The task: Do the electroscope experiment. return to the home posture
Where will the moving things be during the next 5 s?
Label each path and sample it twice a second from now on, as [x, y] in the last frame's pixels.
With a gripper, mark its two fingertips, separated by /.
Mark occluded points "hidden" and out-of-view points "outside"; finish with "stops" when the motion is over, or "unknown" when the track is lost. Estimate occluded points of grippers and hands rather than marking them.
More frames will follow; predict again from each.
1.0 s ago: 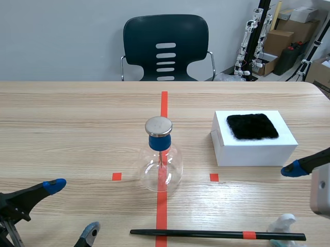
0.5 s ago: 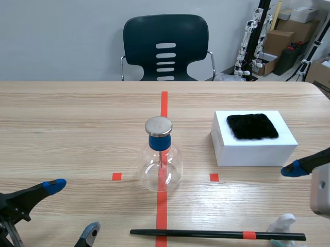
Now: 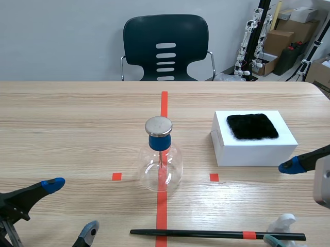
left gripper: [64, 181]/[96, 222] [47, 166]/[77, 221] [18, 137]/[49, 200] [0, 120]/[25, 190] [0, 118]/[16, 185] [0, 122]/[15, 190] [0, 123]/[18, 192] [0, 123]/[18, 192] [0, 124]/[18, 192] [0, 124]/[20, 193] [0, 125]/[22, 193]
right gripper: [279, 168]/[265, 237] [311, 142]/[284, 204] [329, 127]/[300, 186] [329, 134]/[304, 197] [324, 141]/[289, 203] [309, 146]/[259, 206] [310, 146]/[259, 205] [310, 146]/[259, 205] [310, 146]/[259, 205] [310, 143]/[258, 203] [309, 142]/[257, 202]

